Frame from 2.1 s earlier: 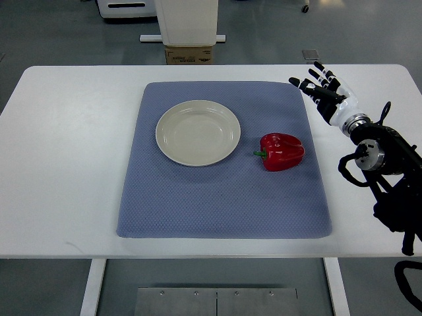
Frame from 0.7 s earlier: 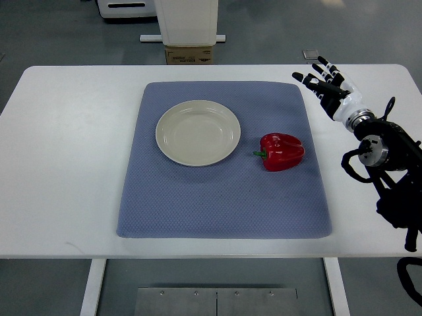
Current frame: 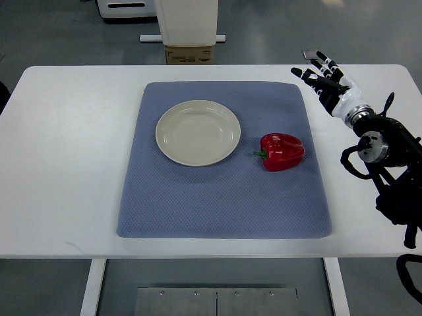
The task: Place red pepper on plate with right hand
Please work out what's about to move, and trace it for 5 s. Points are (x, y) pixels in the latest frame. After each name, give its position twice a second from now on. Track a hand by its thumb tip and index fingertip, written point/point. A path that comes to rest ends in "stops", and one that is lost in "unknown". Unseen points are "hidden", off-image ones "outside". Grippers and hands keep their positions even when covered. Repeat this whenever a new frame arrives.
right robot hand: (291, 70)/(317, 52) (288, 74)/(313, 55) (288, 76)/(313, 56) (290, 77)/(315, 58) (288, 75)/(314, 53) (287, 77)/(312, 47) (289, 87)/(305, 45) (290, 104)/(291, 50) (287, 133)/(276, 78) (287, 157)/(267, 106) (286, 164)/(265, 118)

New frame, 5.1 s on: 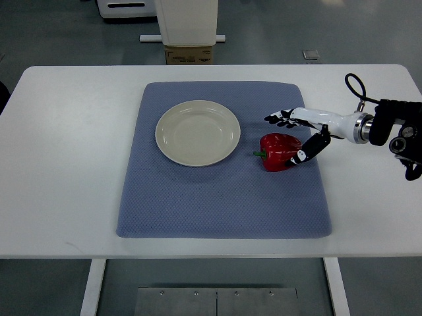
red bell pepper: (281, 152) (281, 152) (281, 151) (278, 141) (258, 117) (208, 109) (202, 108) (205, 113) (204, 122) (205, 128) (207, 132)
right robot hand: (286, 165)/(265, 119) (278, 167)/(257, 125) (277, 167)/(258, 134) (271, 155)/(257, 125) (249, 131)/(237, 100) (198, 123)/(188, 92) (191, 120)/(185, 89) (193, 124)/(190, 93) (192, 132)/(189, 102) (193, 138)/(191, 108) (197, 145)/(194, 100)

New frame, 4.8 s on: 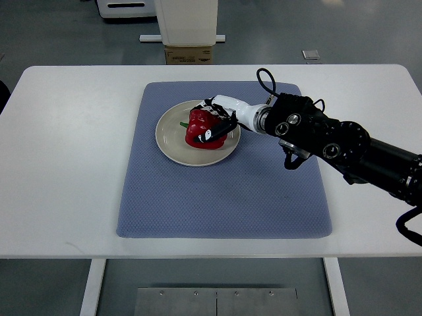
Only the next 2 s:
right robot hand: (194, 140)/(191, 110) (196, 139)/(194, 89) (205, 117)/(210, 71) (237, 91)/(254, 55) (262, 72)/(288, 43)

